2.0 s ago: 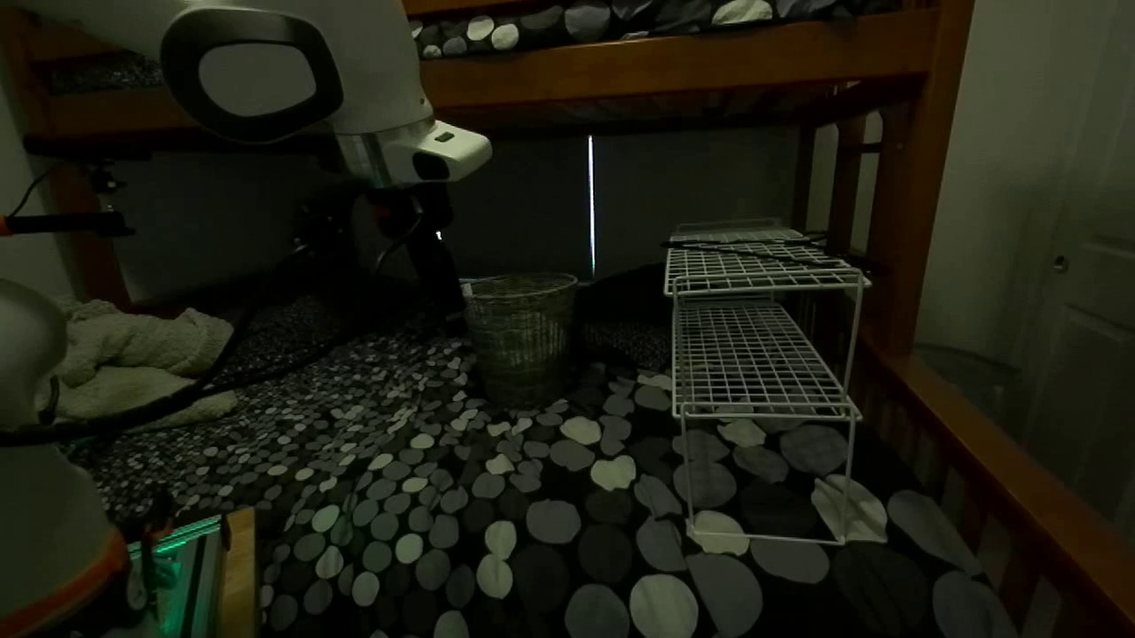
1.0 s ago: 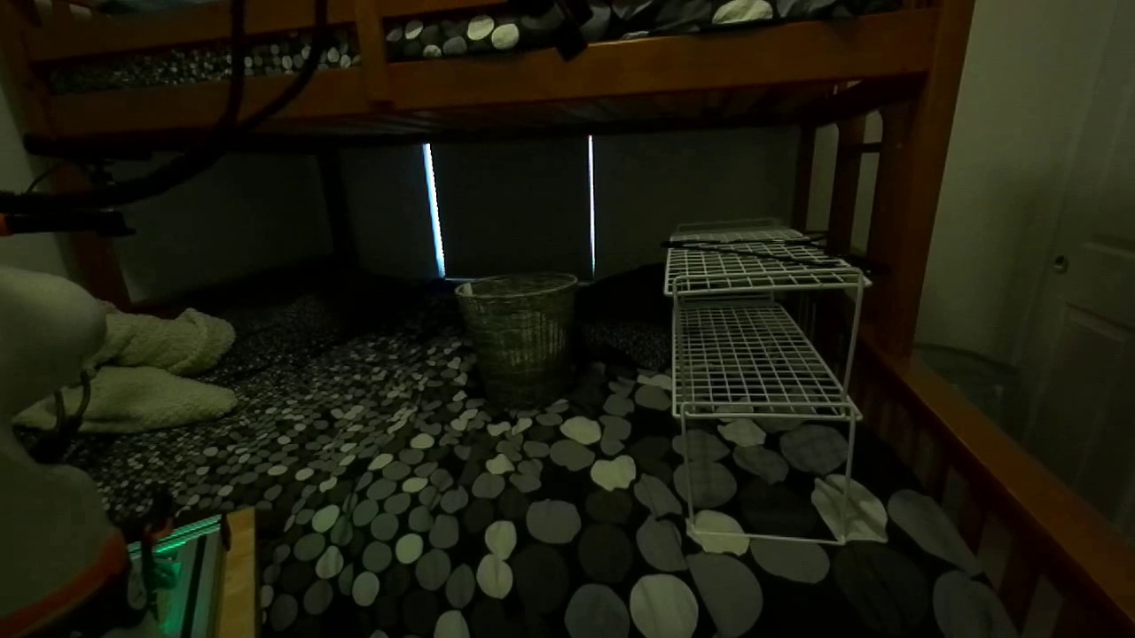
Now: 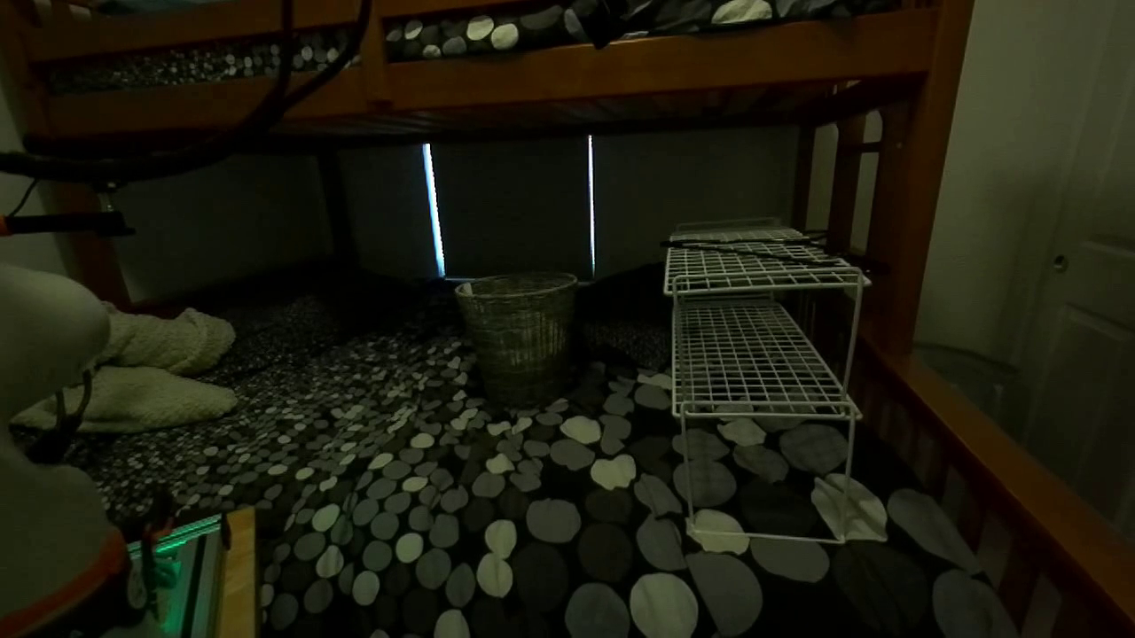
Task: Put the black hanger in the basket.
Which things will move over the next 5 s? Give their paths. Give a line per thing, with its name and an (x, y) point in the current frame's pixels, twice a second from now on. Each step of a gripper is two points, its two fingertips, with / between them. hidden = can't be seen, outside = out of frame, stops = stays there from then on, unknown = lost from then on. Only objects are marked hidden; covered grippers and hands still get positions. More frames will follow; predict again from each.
gripper: (614, 42)/(623, 19) (669, 162)/(673, 150) (765, 195)/(744, 183) (760, 194)/(746, 181) (731, 228)/(745, 211) (749, 239)/(770, 220) (772, 231)/(798, 205) (788, 262)/(808, 245) (802, 271)/(811, 265) (801, 261)/(824, 246) (806, 274)/(825, 263)

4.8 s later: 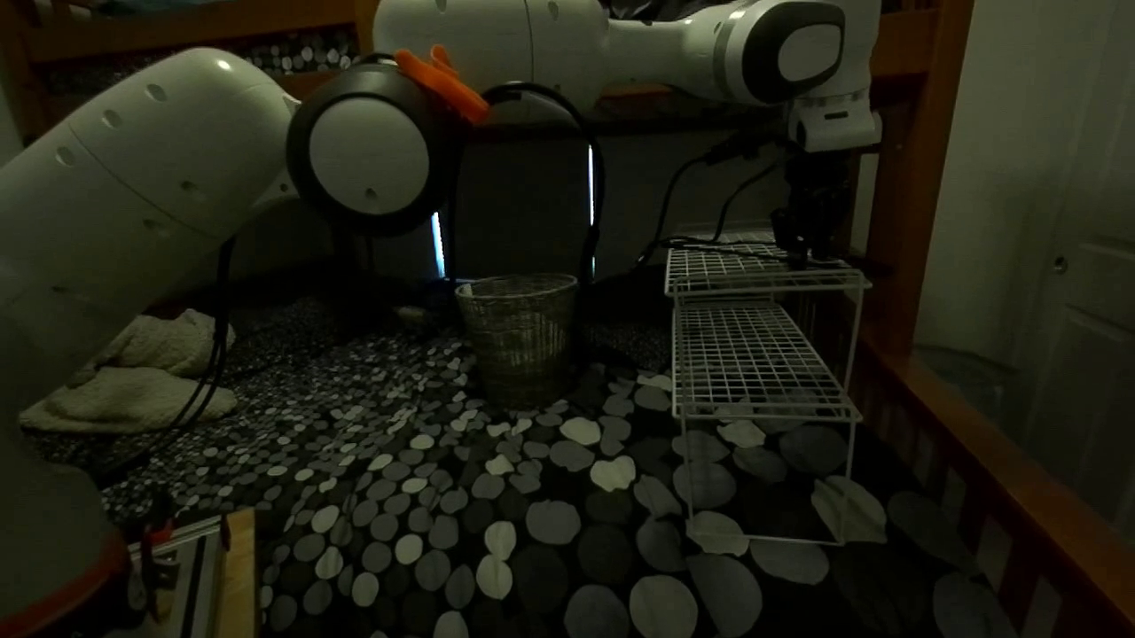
black hanger: (777, 252) (778, 252) (773, 253) (756, 251) (719, 240) (676, 225) (637, 211) (623, 214) (607, 229) (589, 245) (576, 260)
gripper: (800, 273)/(821, 261) (803, 271)/(832, 255) (793, 278)/(816, 268) (782, 272)/(786, 270) (767, 235)/(769, 234) (744, 201)/(745, 199) (690, 197)/(690, 195) (673, 202)/(673, 201) (640, 216)/(640, 215) (618, 233)/(617, 232) (618, 231)/(612, 228)

